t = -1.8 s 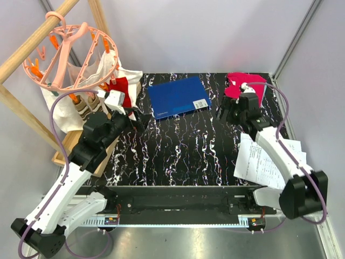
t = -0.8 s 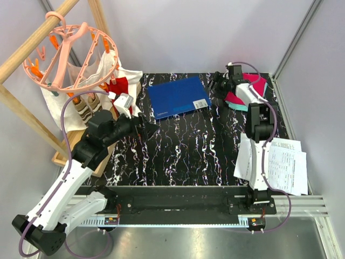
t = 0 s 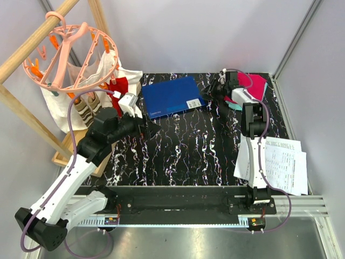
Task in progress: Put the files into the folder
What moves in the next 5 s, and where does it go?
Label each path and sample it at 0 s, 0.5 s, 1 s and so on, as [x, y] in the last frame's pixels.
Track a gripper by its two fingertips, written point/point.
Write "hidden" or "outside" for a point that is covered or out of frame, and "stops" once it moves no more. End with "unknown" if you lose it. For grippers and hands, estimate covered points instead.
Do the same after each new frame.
blue plastic folder: [173, 97] [172, 97] [180, 102] [180, 114] [178, 121] [176, 124] [174, 128] [186, 122] [199, 123] [190, 140] [186, 140]
robot's left gripper: [146, 121]/[161, 126] [147, 122]/[162, 126] [156, 114]/[169, 109] [158, 113]/[169, 99] [150, 117]/[162, 102] [171, 109]/[183, 94] [181, 107]/[183, 105] [174, 115]/[174, 115] [170, 131]/[170, 131] [154, 140]/[154, 140] [147, 149]/[147, 149]
robot's right gripper: [199, 95]/[201, 97] [195, 93]/[196, 93] [203, 95]/[203, 95] [206, 119]/[206, 119] [200, 131]/[200, 131] [198, 134]/[198, 134] [198, 137]/[198, 137] [190, 140]/[203, 132] [191, 122]/[207, 120] [189, 133]/[203, 133] [177, 139]/[182, 140]

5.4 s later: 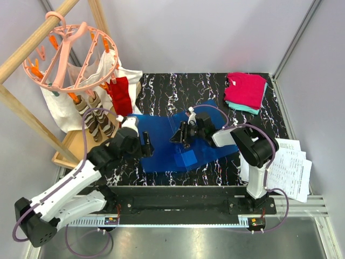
blue plastic folder: [182, 140] [178, 142] [175, 144] stops
robot's left gripper: [138, 149]/[153, 148] [159, 125]/[168, 126] [152, 155]/[153, 155] [148, 156]/[148, 156] [154, 151]/[161, 149] [169, 135]/[177, 133] [168, 137]/[174, 135] [173, 137]/[173, 137] stops
robot's right gripper: [170, 141]/[174, 141] [170, 142]/[173, 143] [174, 143]/[178, 144] [189, 137]/[194, 139] [188, 136]/[193, 138] [188, 137]/[192, 138] [186, 142]/[189, 144] [187, 142]/[191, 143] [181, 151]/[185, 153] [179, 151]/[180, 151] [179, 150]/[179, 150]

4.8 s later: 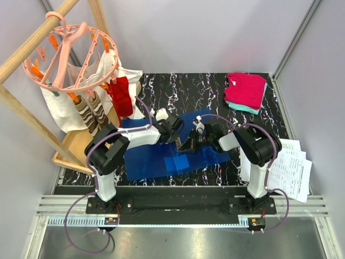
blue plastic folder: [174, 145] [174, 144] [174, 143] [173, 143] [171, 142] [170, 142] stops
robot's left gripper: [173, 137]/[173, 137] [171, 138]/[174, 137] [168, 132]/[175, 132] [171, 148]/[171, 148] [170, 147]/[170, 147] [168, 148]/[168, 148] [175, 145]/[175, 145] [176, 146]/[176, 146] [176, 146]/[176, 146] [176, 147]/[176, 147] [171, 147]/[173, 147]
robot's right gripper: [179, 150]/[179, 150] [179, 150]/[179, 150] [181, 148]/[181, 148] [183, 145]/[183, 145] [183, 141]/[183, 141] [183, 141]/[183, 141] [181, 139]/[181, 139] [177, 142]/[179, 142] stops

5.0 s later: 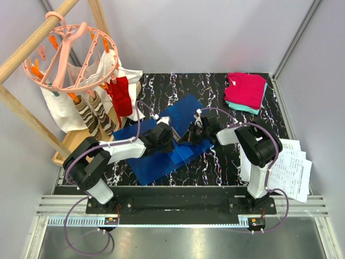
robot's left gripper: [171, 147]/[173, 147] [170, 143]/[170, 143] [169, 143]/[169, 143] [168, 145]/[168, 145] [177, 144]/[177, 144] [172, 141]/[172, 141] [172, 141]/[172, 141] [165, 145]/[170, 145] [168, 142]/[173, 142] stops
robot's right gripper: [179, 143]/[179, 143] [181, 143]/[181, 143] [182, 139]/[182, 139] [183, 139]/[183, 139] [183, 139]/[183, 139] [185, 138]/[185, 138] [192, 132]/[192, 132] [184, 135]/[188, 137] [182, 135]/[183, 136] stops

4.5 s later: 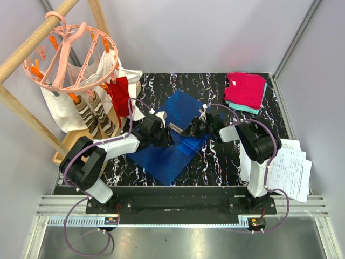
blue plastic folder: [172, 137] [172, 141] [172, 145] [174, 144] [172, 143] [171, 142] [171, 142] [170, 142] [170, 142] [164, 146] [165, 145]
robot's left gripper: [168, 143]/[174, 143] [168, 144]/[174, 143] [176, 147]/[179, 147] [179, 144]/[179, 144] [177, 142]/[177, 142] [177, 142]/[177, 142] [175, 142]/[175, 142] [174, 143]/[174, 143] [161, 151]/[167, 151] [160, 141]/[170, 138] [165, 138]/[170, 136]
robot's right gripper: [181, 134]/[183, 135] [183, 136]/[183, 136] [181, 144]/[181, 144] [184, 143]/[184, 143] [182, 140]/[182, 140] [182, 138]/[182, 138] [184, 139]/[184, 139] [185, 131]/[185, 131] [179, 129]/[186, 131] [182, 141]/[182, 142] [183, 143]/[184, 143]

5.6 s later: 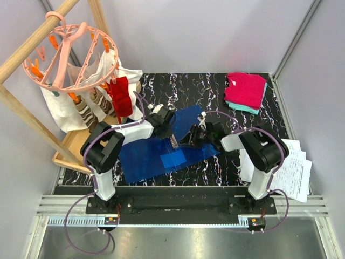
robot's left gripper: [168, 135]/[169, 135] [169, 135]/[169, 135] [169, 136]/[169, 135] [166, 136]/[170, 135] [166, 137]/[168, 137] [169, 144]/[169, 144] [167, 142]/[167, 142] [167, 143]/[167, 143] [167, 143]/[167, 143] [167, 144]/[167, 144] [171, 147]/[171, 147]
robot's right gripper: [179, 143]/[182, 145] [174, 147]/[177, 148] [174, 146]/[174, 146] [174, 146]/[174, 146] [175, 147]/[175, 147] [176, 147]/[176, 147] [174, 144]/[174, 144] [173, 145]/[173, 145] [175, 145]/[175, 145] [174, 144]/[174, 144] [177, 148]/[177, 148]

